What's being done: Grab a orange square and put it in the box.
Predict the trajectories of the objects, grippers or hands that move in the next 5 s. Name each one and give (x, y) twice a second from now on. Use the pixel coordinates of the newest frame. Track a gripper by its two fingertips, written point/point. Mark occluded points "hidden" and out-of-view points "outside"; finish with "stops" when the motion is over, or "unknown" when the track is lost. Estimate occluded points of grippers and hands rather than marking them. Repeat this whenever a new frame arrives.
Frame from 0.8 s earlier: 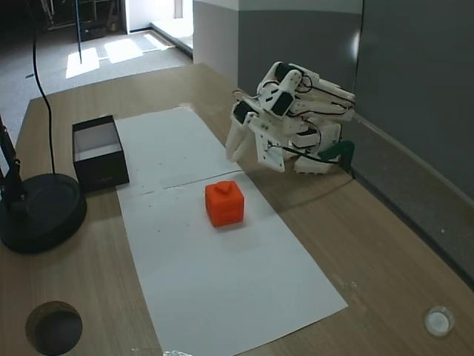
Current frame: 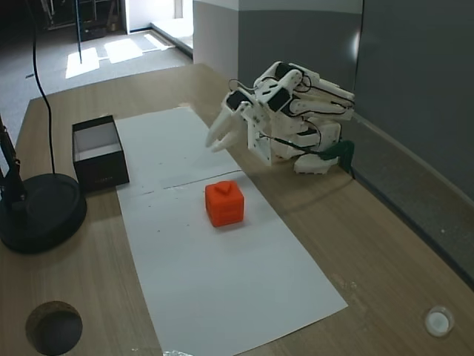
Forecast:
orange cube: (224, 203) (224, 203) (224, 203) (224, 203) (225, 203) (226, 203) (226, 203) (215, 193) (160, 139) (104, 86) (97, 115)
white robot gripper: (207, 146)/(213, 151) (209, 168)/(222, 161) (211, 191)/(231, 172) (213, 209)/(237, 180) (210, 205)/(235, 178) (209, 199)/(234, 173) (212, 204)/(234, 181) (204, 196)/(224, 177) (149, 134)/(168, 125) (94, 71)/(112, 74) (83, 104)/(102, 107)

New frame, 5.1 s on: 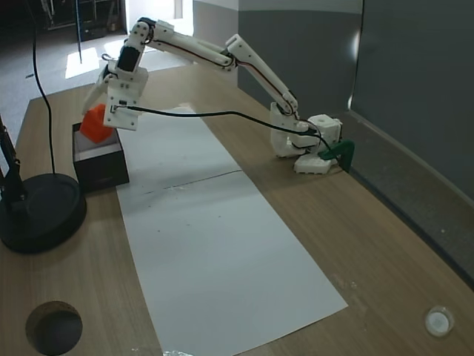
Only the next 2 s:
orange cube: (97, 123) (93, 146) stops
white robot gripper: (83, 113)/(101, 116) (90, 105)/(113, 110) (172, 49)/(180, 53) (218, 46)/(220, 50) (222, 72)/(224, 76)

